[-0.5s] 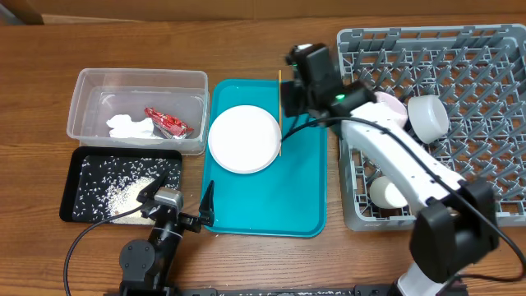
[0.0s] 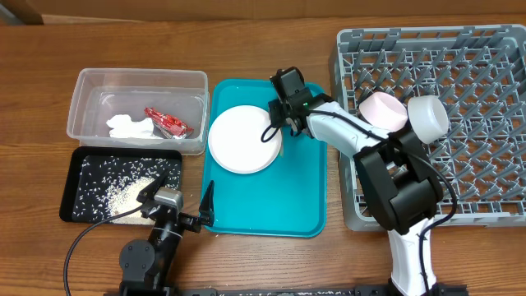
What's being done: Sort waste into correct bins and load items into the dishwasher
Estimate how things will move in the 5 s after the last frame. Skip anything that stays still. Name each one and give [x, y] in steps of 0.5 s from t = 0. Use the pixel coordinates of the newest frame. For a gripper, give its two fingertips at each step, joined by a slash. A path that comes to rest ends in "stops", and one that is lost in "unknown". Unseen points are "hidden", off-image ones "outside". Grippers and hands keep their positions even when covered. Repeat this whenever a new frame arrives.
wooden chopstick: [280, 113] [317, 118] [353, 123] hidden hidden hidden hidden hidden hidden hidden hidden
white round plate: [244, 139] [244, 139] [244, 139] [244, 139] [244, 139] [252, 129] [347, 85] [510, 51] [503, 71] [473, 78] [447, 81]
robot's right gripper: [282, 111]/[286, 110] [301, 105]/[301, 105] [356, 98]/[358, 98] [316, 105]/[335, 102] [276, 130]/[289, 130] [281, 146]/[282, 146] [386, 76]/[387, 76] outside [524, 95]/[524, 95] [476, 89]/[493, 88] [388, 73]/[422, 68]

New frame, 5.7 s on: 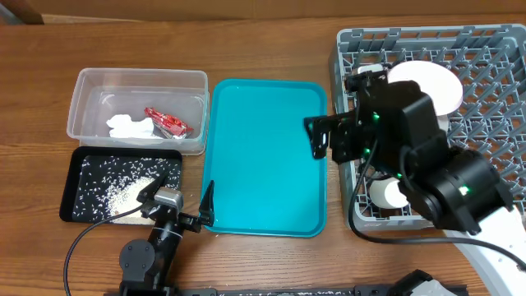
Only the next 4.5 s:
robot's right gripper: [303, 126]/[349, 115] [296, 150]/[337, 135] [357, 138]/[409, 112] [365, 170]/[414, 149] [358, 183]/[400, 169] [357, 177]/[399, 162] stops

